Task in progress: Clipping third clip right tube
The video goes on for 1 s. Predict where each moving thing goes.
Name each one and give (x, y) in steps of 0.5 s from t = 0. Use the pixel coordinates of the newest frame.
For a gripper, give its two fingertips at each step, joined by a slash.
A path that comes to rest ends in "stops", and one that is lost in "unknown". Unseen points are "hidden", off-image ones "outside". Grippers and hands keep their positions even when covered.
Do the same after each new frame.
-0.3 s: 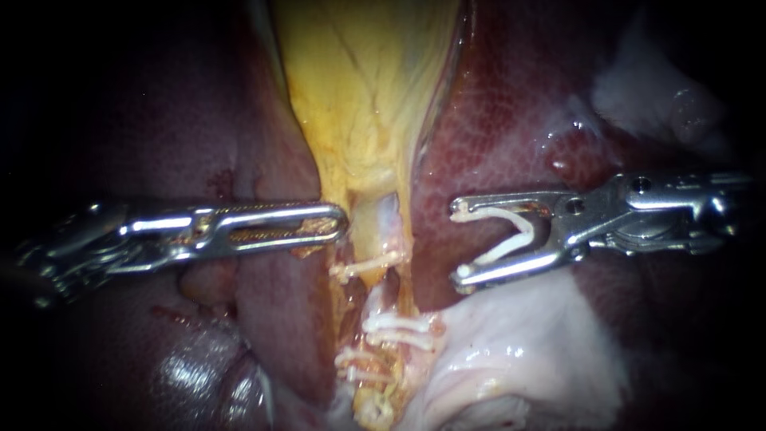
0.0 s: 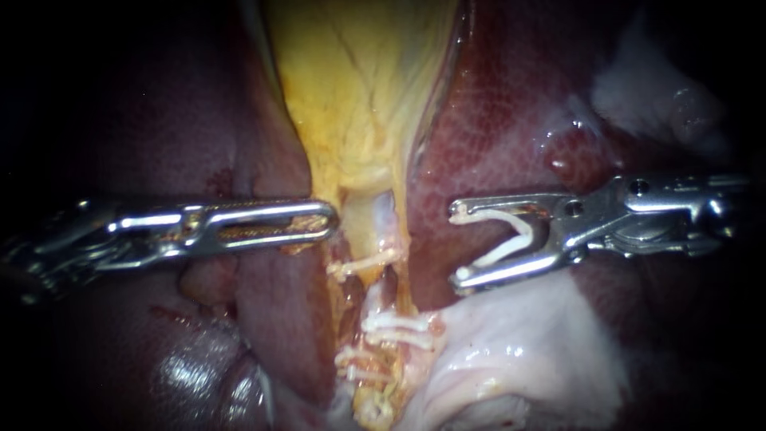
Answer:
white surgical clip: (496, 243) (438, 278) (382, 316)
yellow gallbladder: (363, 98) (341, 93) (341, 93)
left gripper: (336, 217)/(330, 229) (264, 181)/(257, 195) (263, 181)/(256, 195)
right gripper: (451, 208)/(455, 286) (405, 248)/(402, 311) (354, 287)/(349, 348)

